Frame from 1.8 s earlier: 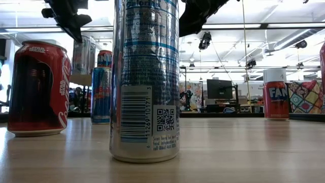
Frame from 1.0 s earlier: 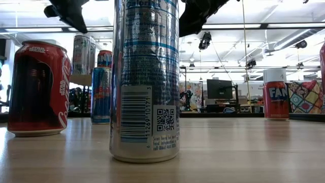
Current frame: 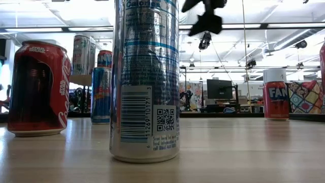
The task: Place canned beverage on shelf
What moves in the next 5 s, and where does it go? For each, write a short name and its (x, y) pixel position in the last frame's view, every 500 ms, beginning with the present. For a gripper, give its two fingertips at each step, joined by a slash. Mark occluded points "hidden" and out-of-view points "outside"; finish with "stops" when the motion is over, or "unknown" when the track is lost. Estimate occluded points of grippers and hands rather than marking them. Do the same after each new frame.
blue Red Bull can: (102, 95) (102, 95) (102, 95) (102, 95) (102, 95) (102, 95) (102, 95) (108, 81) (113, 68) (118, 54) hidden
robot's left gripper: outside outside outside (88, 23)/(88, 23) (97, 46)/(97, 45) (101, 55)/(102, 54) (103, 67)/(104, 69) (106, 76)/(108, 77) (107, 78)/(110, 79) (120, 43)/(122, 39) (131, 25)/(135, 16)
robot's right gripper: (184, 13)/(190, 35) (260, 26)/(264, 39) (283, 24)/(283, 35) (270, 20)/(265, 33) (241, 16)/(232, 30) (235, 20)/(224, 32) (236, 26)/(224, 37) (232, 23)/(222, 35) (226, 21)/(216, 34) (171, 16)/(171, 27) (143, 22)/(149, 34)

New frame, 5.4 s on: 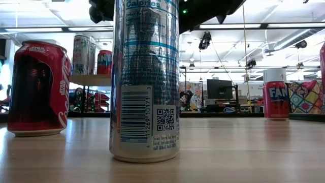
robot's left gripper: (132, 21)/(136, 12) (130, 20)/(134, 8) (114, 2)/outside outside outside outside outside outside outside outside outside
robot's right gripper: (129, 40)/(136, 48) (131, 43)/(135, 48) (132, 36)/(137, 42) (123, 43)/(129, 48) (124, 53)/(131, 55) (126, 61)/(134, 63) (127, 64)/(136, 66) (128, 64)/(140, 66) (138, 49)/(148, 52) (150, 55)/(153, 55) (146, 58)/(146, 58)

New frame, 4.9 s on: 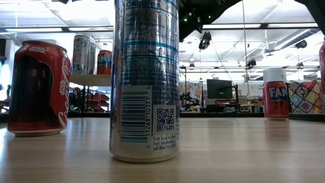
robot's left gripper: outside outside outside (111, 8)/outside (128, 40)/(131, 39) (134, 51)/(134, 51) (131, 56)/(131, 56) (130, 48)/(130, 48) (116, 44)/(116, 44) (119, 52)/(119, 52) (120, 50)/(120, 50)
robot's right gripper: (147, 59)/(147, 59) (142, 58)/(142, 58) (139, 58)/(139, 58) (148, 46)/(148, 46) (163, 37)/(163, 37) (169, 36)/(169, 36) (169, 38)/(169, 38) (170, 43)/(170, 43) (168, 40)/(168, 40) (150, 43)/(150, 43) (147, 45)/(147, 45)

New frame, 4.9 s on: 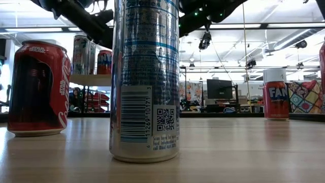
robot's left gripper: (121, 50)/(121, 50) (115, 44)/(115, 44) (113, 15)/(113, 15) (76, 18)/(76, 18) (70, 30)/(70, 30) (69, 26)/(69, 26) (65, 27)/(65, 27) (65, 29)/(65, 29) (70, 17)/(70, 17) (65, 23)/(65, 23) (69, 28)/(69, 28)
robot's right gripper: (147, 46)/(147, 46) (150, 48)/(150, 48) (151, 47)/(151, 47) (153, 44)/(153, 44) (153, 43)/(153, 43) (147, 27)/(147, 27) (146, 20)/(146, 20) (146, 20)/(146, 20) (145, 24)/(145, 24) (145, 26)/(145, 26) (145, 28)/(145, 28)

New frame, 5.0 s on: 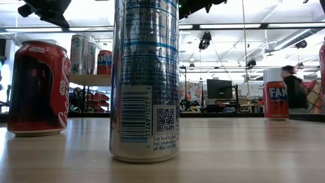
robot's left gripper: (69, 28)/(69, 28) (70, 25)/(70, 25) (67, 22)/(67, 22) (78, 30)/(78, 30) (77, 28)/(77, 28) (78, 35)/(78, 35) (82, 34)/(82, 34) (78, 17)/(78, 17) (78, 19)/(78, 19) (74, 28)/(74, 28) (72, 33)/(72, 33)
robot's right gripper: (145, 28)/(145, 28) (133, 21)/(133, 21) (117, 20)/(117, 20) (123, 22)/(123, 22) (125, 23)/(125, 23) (127, 28)/(127, 28) (127, 28)/(127, 28) (127, 30)/(127, 30) stops

